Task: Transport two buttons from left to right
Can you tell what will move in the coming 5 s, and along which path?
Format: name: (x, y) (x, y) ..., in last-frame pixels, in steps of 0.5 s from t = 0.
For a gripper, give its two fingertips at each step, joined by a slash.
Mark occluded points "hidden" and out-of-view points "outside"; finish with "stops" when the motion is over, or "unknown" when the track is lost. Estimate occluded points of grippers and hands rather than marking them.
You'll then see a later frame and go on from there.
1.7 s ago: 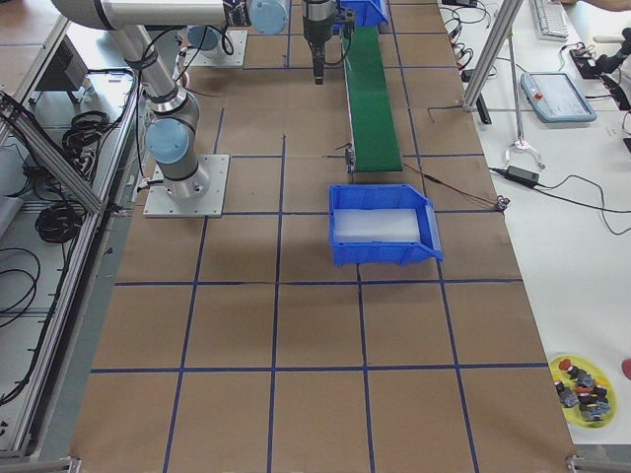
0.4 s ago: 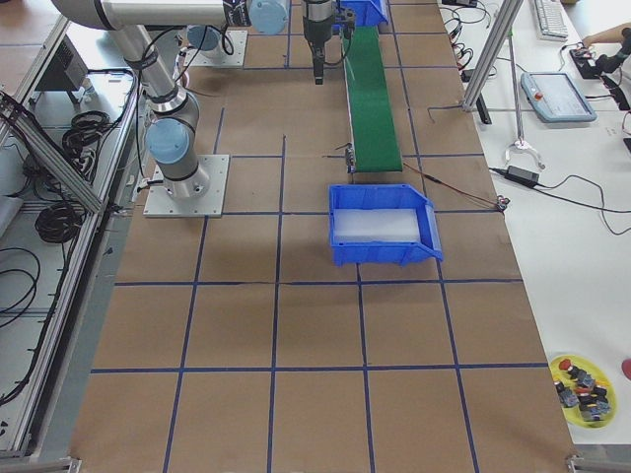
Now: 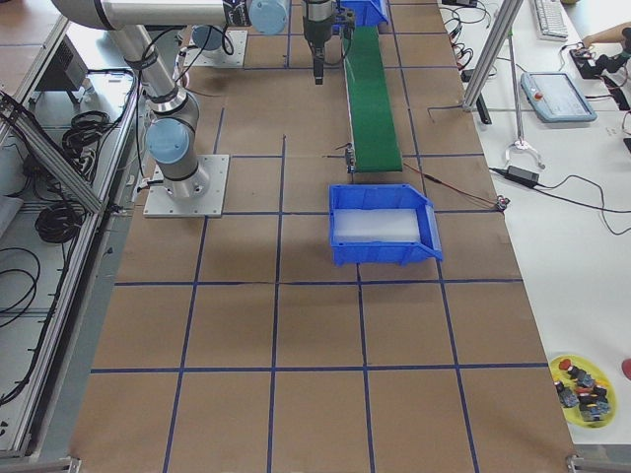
robot's left gripper: outside outside outside outside outside/(329, 2) (329, 1)/(330, 11) (329, 9)/(330, 19) (330, 13)/(331, 18) (334, 2)/(334, 7) outside outside

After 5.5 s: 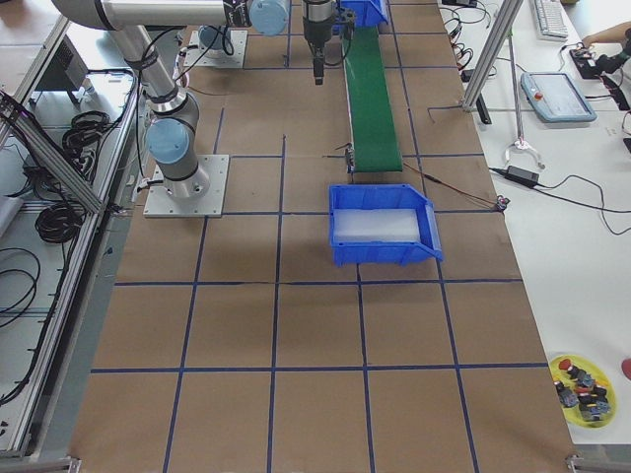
yellow-capped push button: hidden hidden (361, 24) (362, 38) (361, 42) (361, 46) (361, 50) (361, 54) (362, 57) (363, 61) (364, 65)
robot's left gripper: outside (355, 9)/(356, 14) (357, 28)/(358, 33) (358, 41)/(358, 46) (355, 33)/(357, 44) (351, 8)/(353, 19) outside/(349, 1) outside outside outside outside

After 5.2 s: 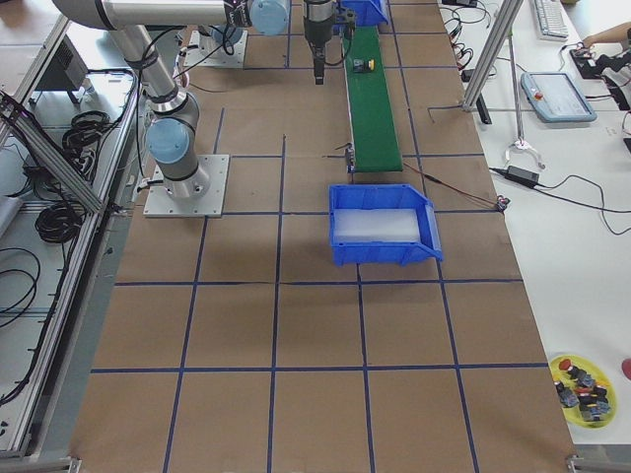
yellow-capped push button: (364, 66) (364, 69) (364, 72) (365, 75) (366, 79) (366, 83) (366, 87) (367, 90) (368, 93) (368, 98) (368, 101)
red-capped push button: hidden hidden hidden hidden hidden hidden hidden hidden (359, 24) (358, 32) (359, 37)
robot's left gripper: outside/(355, 1) (355, 5)/(354, 15) (355, 7)/(354, 16) (356, 7)/(356, 11) outside outside outside (358, 5)/(359, 10) (358, 23)/(359, 29) (357, 32)/(358, 37) (364, 16)/(365, 27)

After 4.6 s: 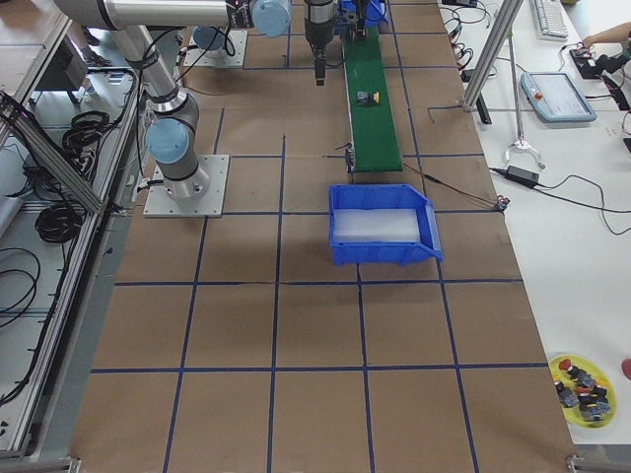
yellow-capped push button: (368, 99) (369, 102) (369, 105) (370, 109) (370, 112) (370, 116) (371, 119) (372, 123) (372, 128) (376, 124) (384, 123)
robot's left gripper: (358, 31)/(359, 37) (364, 10)/(366, 22) outside outside outside stops
robot's right gripper: (320, 66)/(320, 86) (320, 66)/(320, 86) (324, 67)/(324, 86) (338, 77)/(338, 97) (358, 83)/(359, 103) (371, 98)/(372, 117) (375, 104)/(377, 123) (376, 111)/(378, 130) (374, 119)/(376, 138) (374, 126)/(375, 134) (390, 114)/(391, 121)

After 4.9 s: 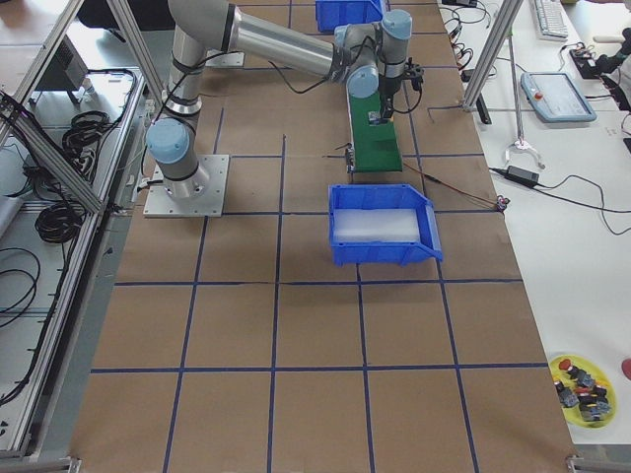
yellow-capped push button: (381, 117) (395, 147) (401, 174) (384, 193) (367, 213) (356, 226) stops
red-capped push button: hidden hidden hidden hidden hidden (365, 81) hidden hidden hidden hidden (368, 100)
robot's right gripper: (384, 116)/(385, 123) (411, 129)/(413, 137) (405, 177)/(407, 186) (382, 207)/(384, 216) (369, 219)/(370, 228) (360, 223)/(360, 232) (362, 215)/(363, 237) (376, 206)/(379, 231) (390, 173)/(391, 199) (390, 130)/(389, 154) (381, 90)/(379, 110)

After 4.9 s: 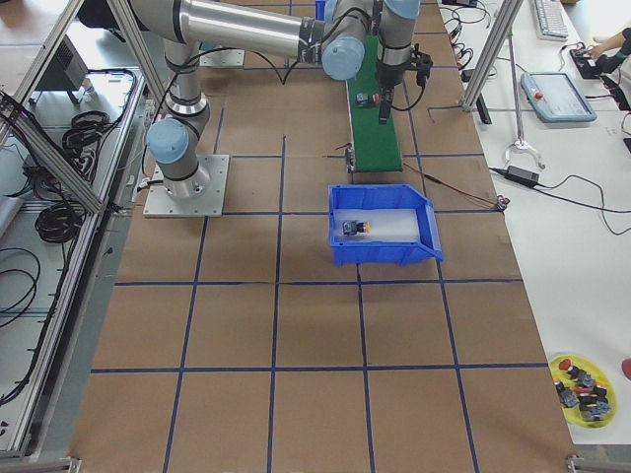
red-capped push button: (368, 100) (368, 104) (369, 109) (369, 113) (370, 118) (370, 122) (371, 126) (373, 129) (375, 130) (380, 140) (391, 169)
robot's right gripper: (384, 100)/(381, 121) (375, 80)/(374, 99) (373, 84)/(372, 103) (374, 89)/(373, 108) (377, 97)/(376, 116) (378, 109)/(377, 128) (377, 116)/(376, 135) (370, 124)/(369, 143) (368, 133)/(367, 143) (376, 129)/(376, 138) (399, 147)/(400, 157)

